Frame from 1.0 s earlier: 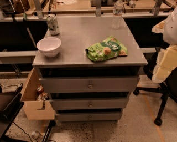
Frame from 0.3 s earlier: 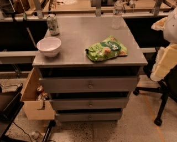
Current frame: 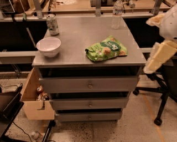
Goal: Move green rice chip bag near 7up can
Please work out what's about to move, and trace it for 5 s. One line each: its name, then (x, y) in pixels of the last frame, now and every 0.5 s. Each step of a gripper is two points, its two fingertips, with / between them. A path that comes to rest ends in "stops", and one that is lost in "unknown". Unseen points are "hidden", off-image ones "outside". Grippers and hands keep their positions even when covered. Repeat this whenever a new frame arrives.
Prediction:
green rice chip bag: (107, 49) (107, 49) (107, 49) (107, 49) (107, 49) (107, 49) (107, 49) (105, 48) (104, 46) (103, 46) (103, 39)
robot gripper: (147, 22)/(147, 71) (127, 11)/(128, 56) (119, 3)/(123, 49) (112, 9)/(119, 52) (107, 20)/(115, 57) (105, 25)/(114, 59) (103, 34)/(110, 59) (100, 40)/(105, 57) (100, 41)/(103, 55) (100, 40)/(103, 54) (99, 33)/(103, 47)

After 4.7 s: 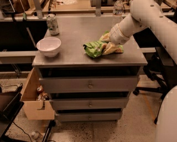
green rice chip bag: (103, 46) (103, 35) (104, 24) (100, 17) (95, 12) (92, 12) (86, 14) (80, 18) (78, 20) (78, 22) (78, 29)
robot gripper: (100, 40)/(103, 54) (99, 29)/(103, 44) (99, 18)/(103, 33) (95, 11)/(98, 26) (91, 6)/(93, 21) (89, 6)/(92, 20) (84, 8)/(87, 21) (79, 13)/(82, 25) (77, 16)/(80, 27) (76, 16)/(79, 29) (74, 16)/(78, 32)

